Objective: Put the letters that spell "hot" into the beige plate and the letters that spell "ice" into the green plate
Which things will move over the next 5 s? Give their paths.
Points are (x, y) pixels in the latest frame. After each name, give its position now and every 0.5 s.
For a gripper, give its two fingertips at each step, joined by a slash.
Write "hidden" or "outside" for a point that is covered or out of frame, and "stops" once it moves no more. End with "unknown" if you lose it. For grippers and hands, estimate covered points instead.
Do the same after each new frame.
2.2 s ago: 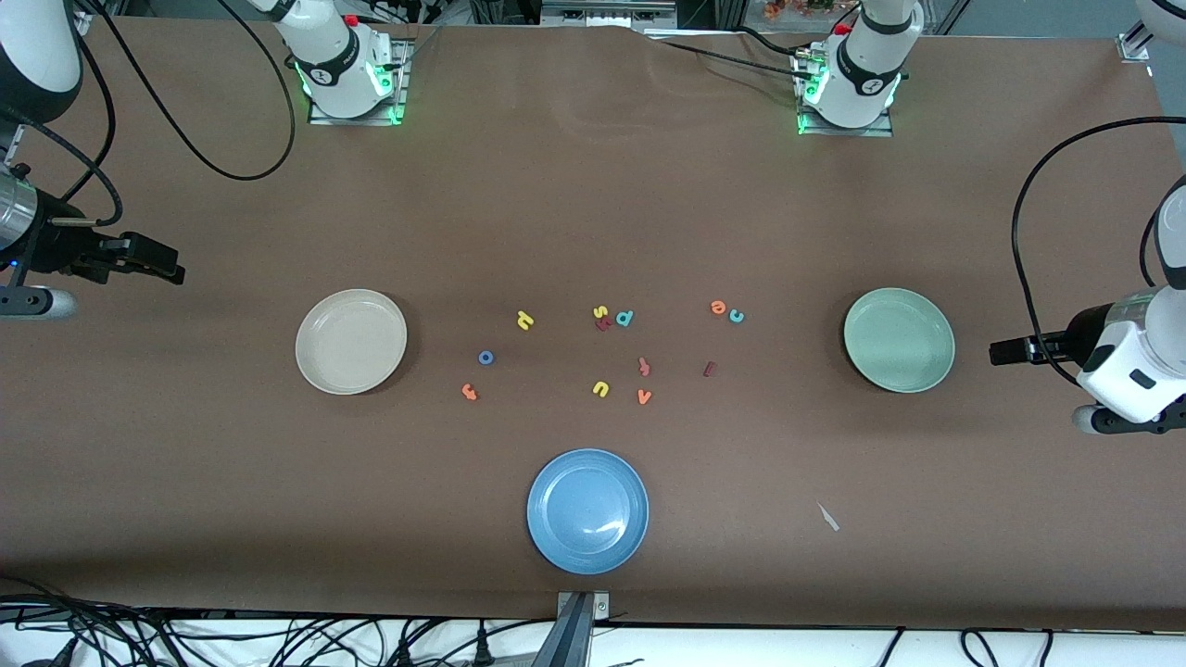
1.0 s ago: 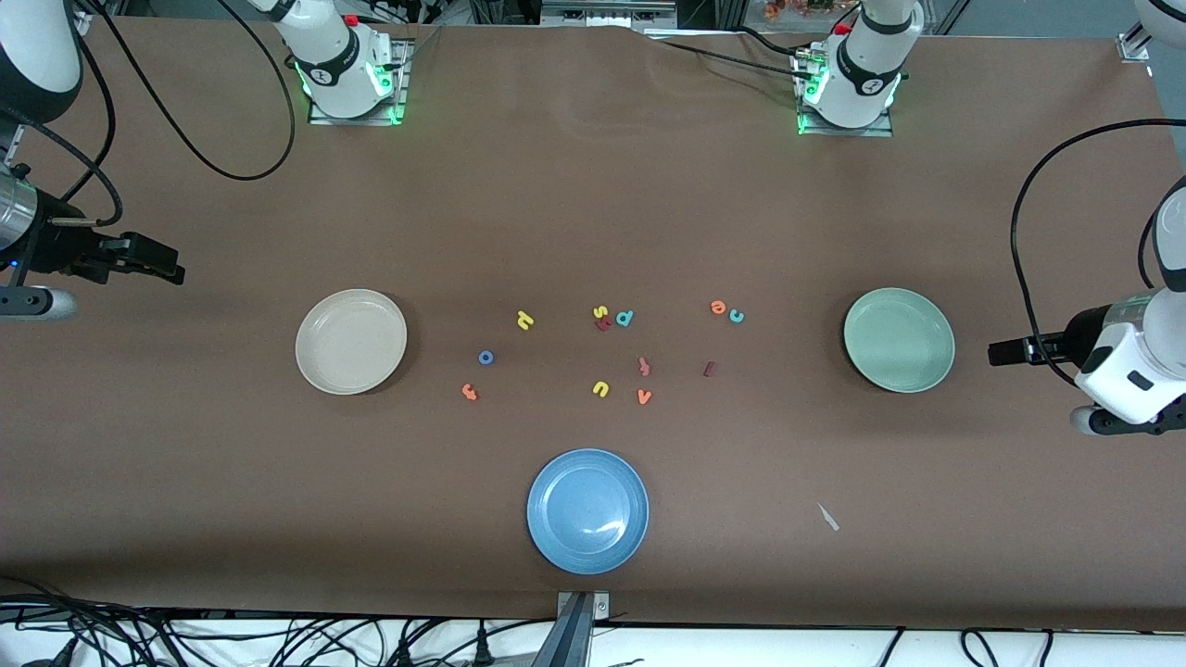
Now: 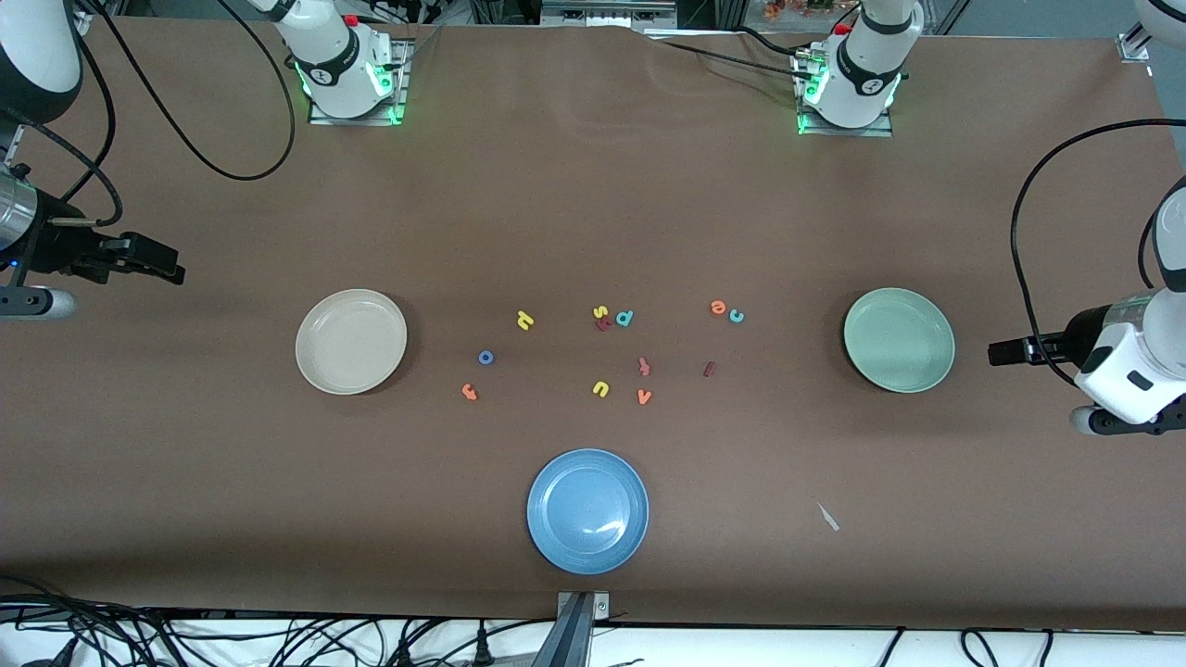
robot's right gripper: (111, 277)/(180, 278) (112, 278)/(181, 278) (112, 278)/(181, 278) (119, 278)/(186, 280) (125, 280)/(187, 284) (159, 283)/(222, 283) (198, 308)/(259, 306) (303, 342)/(362, 331) (395, 334)/(451, 333) (442, 346)/(491, 355) (467, 351)/(514, 357)

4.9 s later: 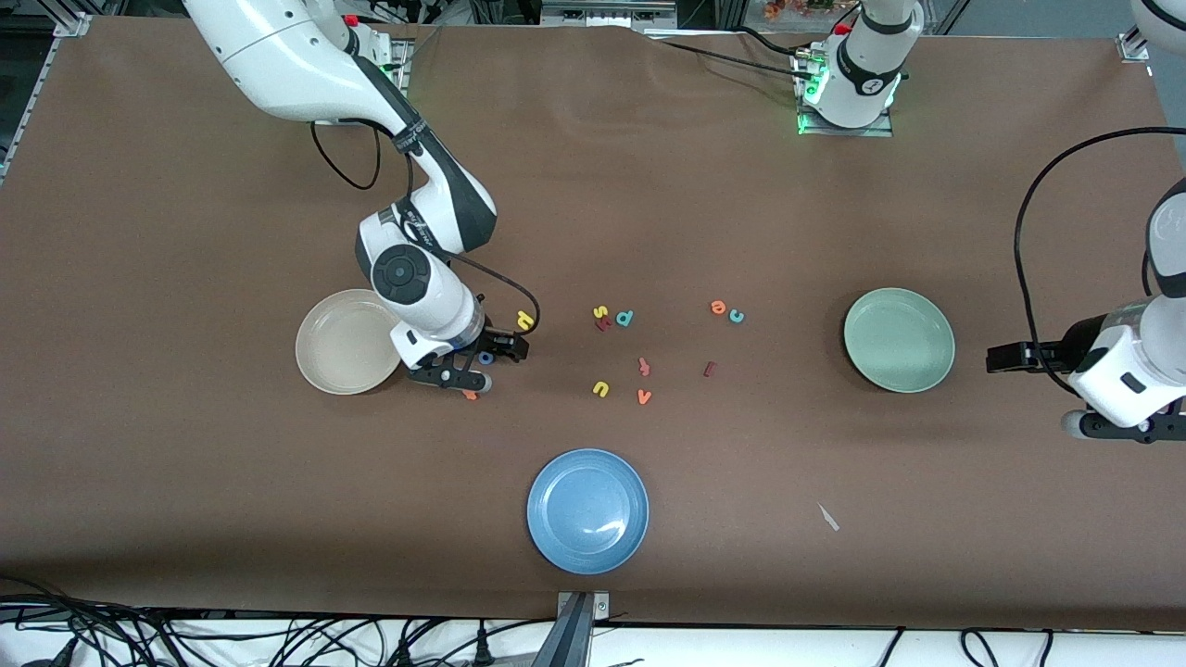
blue letter o: (486, 358) (486, 358) hidden hidden hidden hidden hidden hidden (350, 359) hidden (350, 359)
robot's left gripper: (992, 363)/(1061, 364) (881, 384)/(940, 374) (779, 372)/(824, 353) (736, 343)/(774, 322) (715, 312)/(747, 294) (720, 316)/(746, 301) (729, 321)/(754, 306) (729, 321)/(753, 306) (722, 319)/(747, 305) (725, 317)/(738, 309) (736, 321)/(746, 315)
robot's right gripper: (469, 350)/(515, 357) (463, 351)/(510, 355) (462, 357)/(509, 361) (466, 357)/(508, 361) (479, 361)/(501, 362) (472, 360)/(487, 361) (388, 360)/(404, 358) (324, 357)/(347, 352) (334, 357)/(371, 350) (413, 371)/(452, 361) (445, 383)/(481, 373)

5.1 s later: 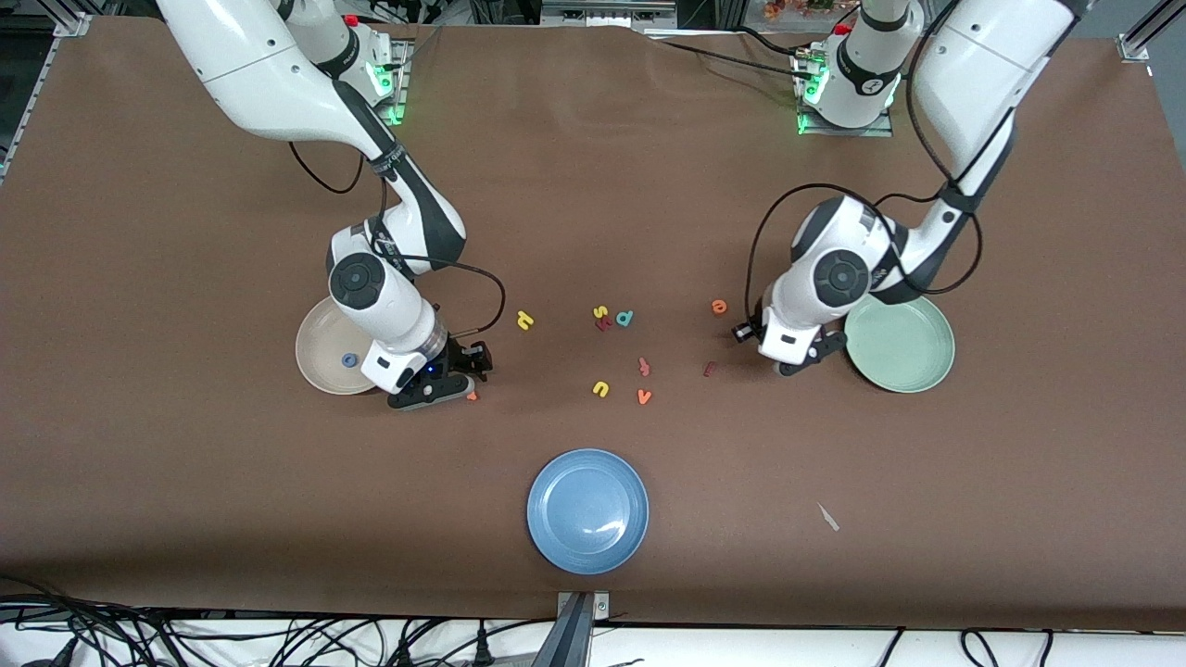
orange letter t: (469, 391) hidden hidden hidden hidden hidden hidden (359, 337) stops
robot's left gripper: (748, 328)/(758, 322) (859, 348)/(872, 344) (920, 349)/(933, 347) (902, 353)/(919, 351) (843, 379)/(889, 364) (717, 382)/(762, 367) (705, 377)/(740, 367) (695, 368)/(726, 361) (699, 370)/(726, 363) (710, 371)/(716, 370) (756, 382)/(760, 381)
robot's right gripper: (447, 387)/(483, 378) (454, 399)/(488, 388) (463, 398)/(478, 393) (456, 401)/(465, 398) (395, 386)/(405, 382) (343, 336)/(367, 327) (374, 321)/(416, 313) (475, 310)/(515, 314) (511, 309)/(549, 315) (511, 313)/(546, 318) (518, 318)/(540, 320)

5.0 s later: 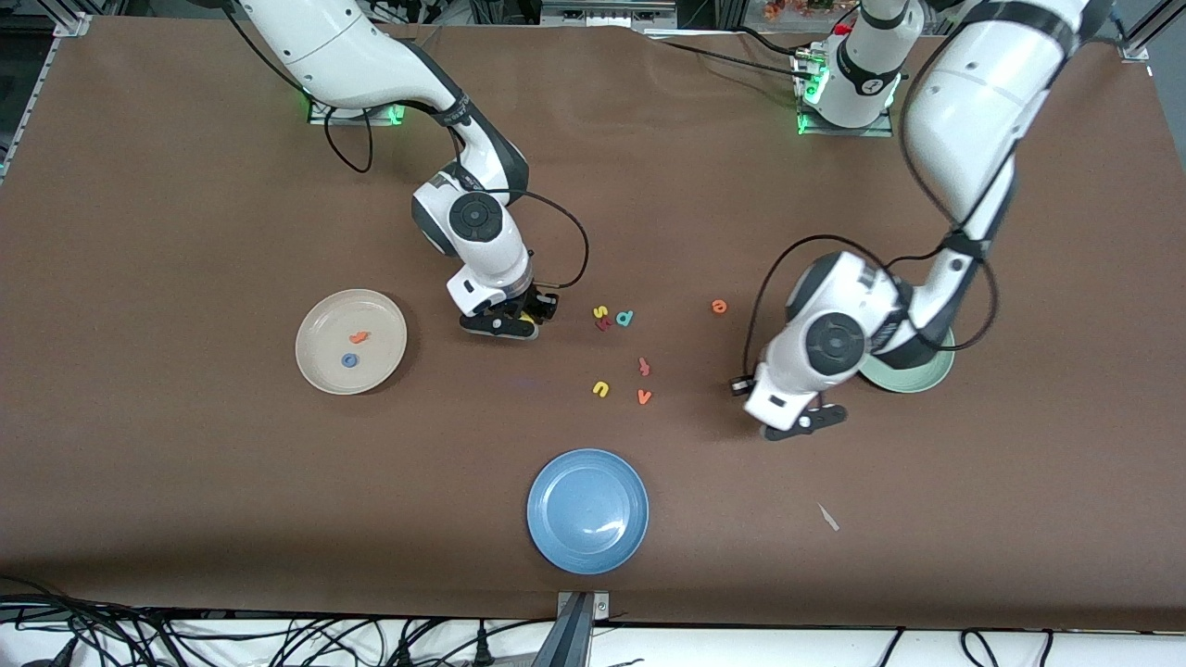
robot's left gripper: (754, 382)/(757, 381) (882, 352)/(886, 351) (901, 334)/(905, 334) (859, 333)/(892, 331) (749, 336)/(796, 316) (712, 321)/(750, 299) (709, 314)/(736, 298) (712, 312)/(732, 301) stops
robot's right gripper: (517, 317)/(541, 320) (522, 321)/(535, 323) (503, 331)/(529, 334) (497, 334)/(526, 338) (502, 330)/(530, 334) (502, 331)/(530, 334) (502, 341)/(532, 344) (500, 341)/(529, 344) (501, 341)/(529, 345) (506, 339)/(531, 345) (511, 335)/(533, 342)

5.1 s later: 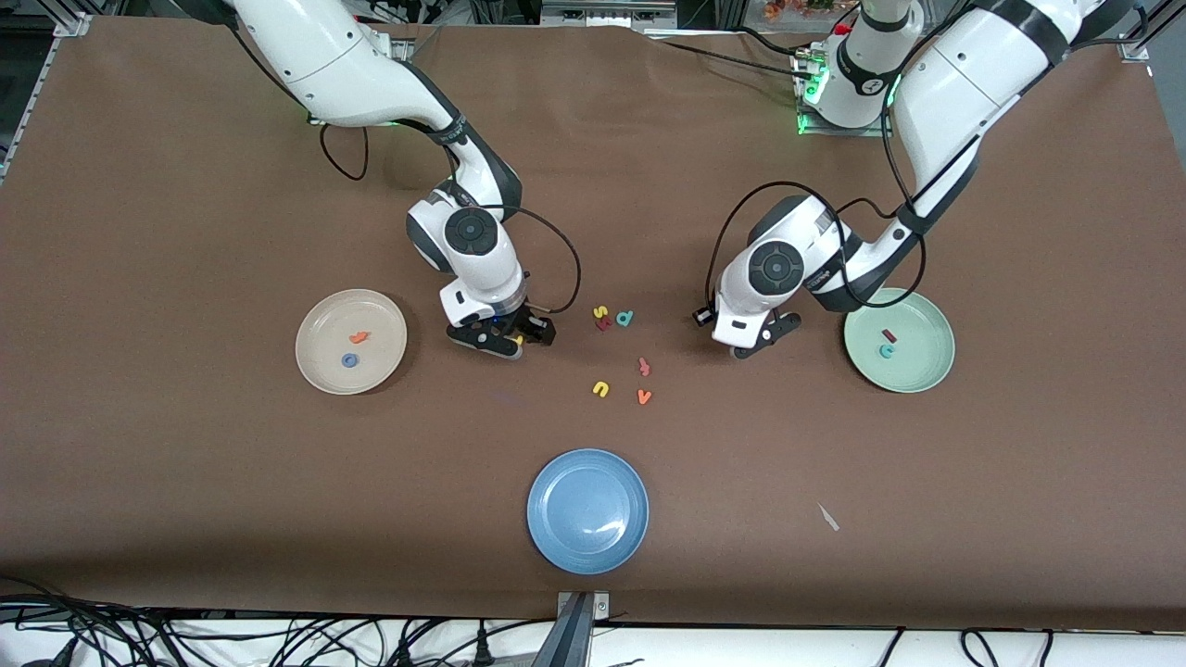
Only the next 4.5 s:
yellow letter h: (517, 339) (515, 343) (513, 345) (512, 345) (512, 345) (503, 346) (463, 351) (458, 352) hidden hidden
robot's left gripper: (712, 309)/(724, 302) (790, 339)/(804, 332) (891, 335)/(906, 332) (905, 331)/(925, 328) (905, 354)/(957, 345) (919, 369)/(973, 359) (918, 377)/(972, 367) (933, 403)/(991, 393) (959, 409)/(1021, 403) (960, 408)/(1022, 402)
robot's right gripper: (511, 335)/(533, 342) (506, 336)/(535, 343) (498, 342)/(529, 348) (505, 344)/(522, 348) (506, 344)/(522, 348) (504, 344)/(520, 348) (411, 350)/(430, 351) (424, 343)/(459, 346) (442, 357)/(484, 348) (446, 367)/(487, 346)

